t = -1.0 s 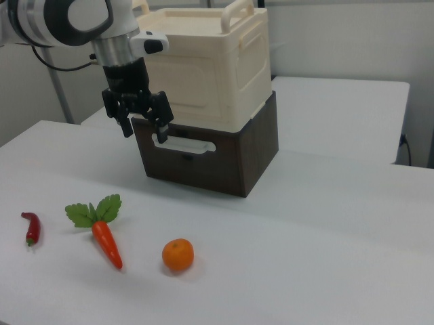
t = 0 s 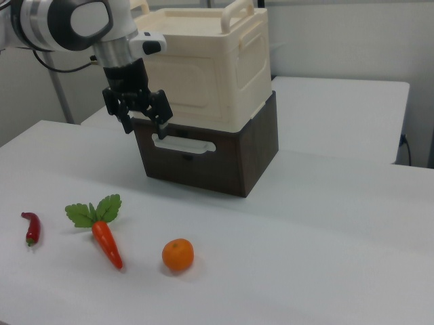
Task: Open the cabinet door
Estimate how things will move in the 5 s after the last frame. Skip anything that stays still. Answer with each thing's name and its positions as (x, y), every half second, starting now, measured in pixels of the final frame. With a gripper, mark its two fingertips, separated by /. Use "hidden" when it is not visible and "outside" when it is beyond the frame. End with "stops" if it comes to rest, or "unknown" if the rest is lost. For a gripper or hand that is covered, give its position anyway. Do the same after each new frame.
cream cabinet door with copper handle: (173, 85) (173, 85) (173, 85) (173, 85) (173, 85) (173, 85) (171, 87) (168, 89) (165, 92) (164, 95) (164, 97)
gripper: (163, 138)/(132, 133) (145, 111)/(118, 107) (142, 82)/(116, 79) (145, 89)/(122, 87) (145, 87)/(127, 85) (140, 87)/(133, 86) (137, 87)/(133, 87) (131, 99)/(124, 98) (128, 86)/(105, 84) (122, 58)/(97, 55) (125, 71)/(100, 69)

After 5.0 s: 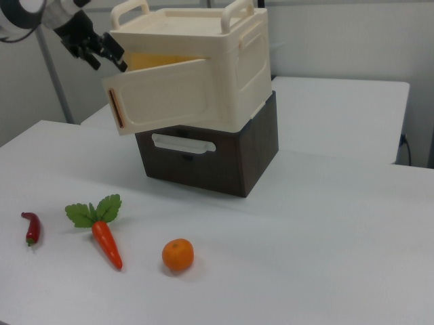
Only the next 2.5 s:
cream cabinet door with copper handle: (163, 97) (171, 106) (182, 112) (196, 115) (201, 116) (199, 116)
gripper: (125, 69)/(100, 68) (129, 91)/(105, 90) (124, 111)/(99, 109) (131, 131)/(104, 129) (141, 142)/(114, 138) (140, 148)/(113, 144)

